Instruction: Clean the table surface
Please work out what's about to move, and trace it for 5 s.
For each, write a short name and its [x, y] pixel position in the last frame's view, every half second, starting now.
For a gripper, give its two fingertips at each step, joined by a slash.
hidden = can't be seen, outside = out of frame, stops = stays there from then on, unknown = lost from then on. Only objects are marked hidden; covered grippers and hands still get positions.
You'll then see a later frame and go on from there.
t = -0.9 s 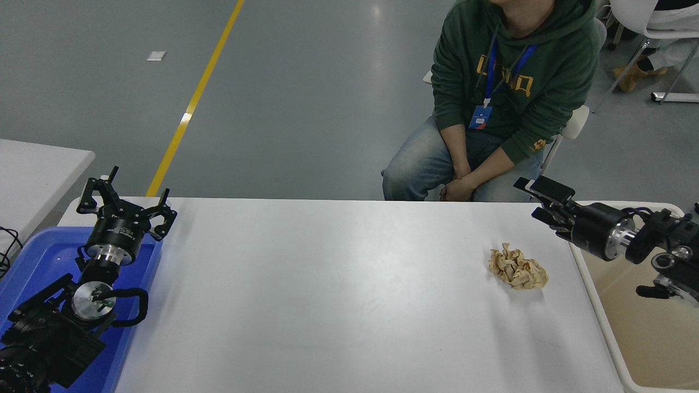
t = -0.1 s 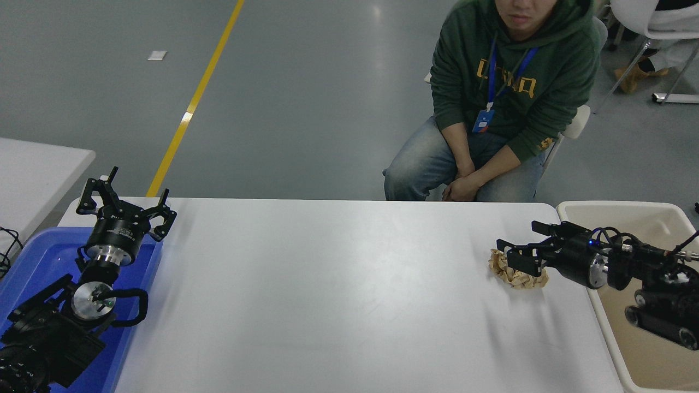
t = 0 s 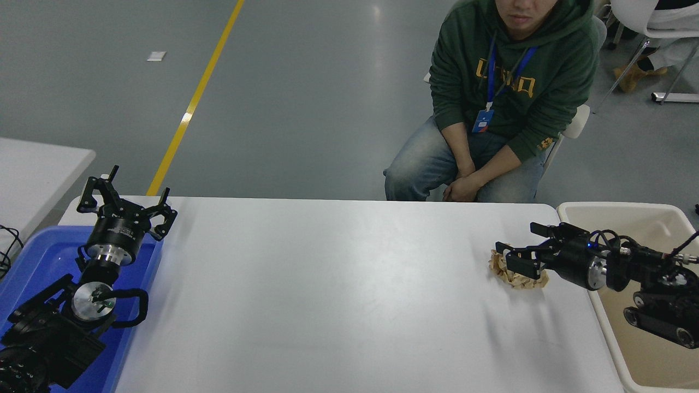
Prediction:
crumpled brown paper ball: [518, 269] [518, 269] [518, 269] [516, 267] [514, 265] [512, 264] [511, 265] [510, 264] [511, 255] [522, 229] [551, 194]
right gripper: [532, 227]/[497, 246] [528, 234]/[495, 260] [528, 240]/[493, 261] [528, 247]/[493, 266] [524, 251]/[491, 270] [521, 252]/[488, 272] [524, 258]/[490, 276] [528, 266]/[496, 279] [528, 261]/[502, 266] [529, 236]/[510, 237] [550, 192]/[540, 191]

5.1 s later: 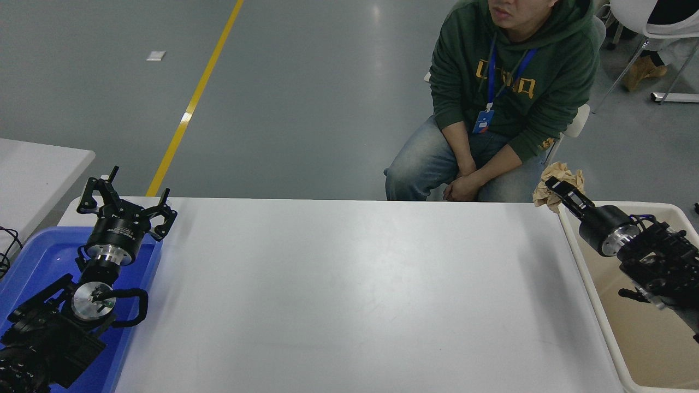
crumpled brown paper ball: [558, 186] [583, 165] [620, 178] [660, 210] [687, 256] [682, 267] [668, 259] hidden hidden hidden hidden
right gripper: [556, 181]/[547, 181] [593, 159]/[581, 159] [634, 173]/[623, 172] [674, 202]/[667, 203] [698, 243]/[696, 251] [696, 253]/[690, 259] [692, 238]/[678, 239] [698, 234]/[689, 235] outside [685, 162]/[630, 195] [583, 178]/[537, 207]

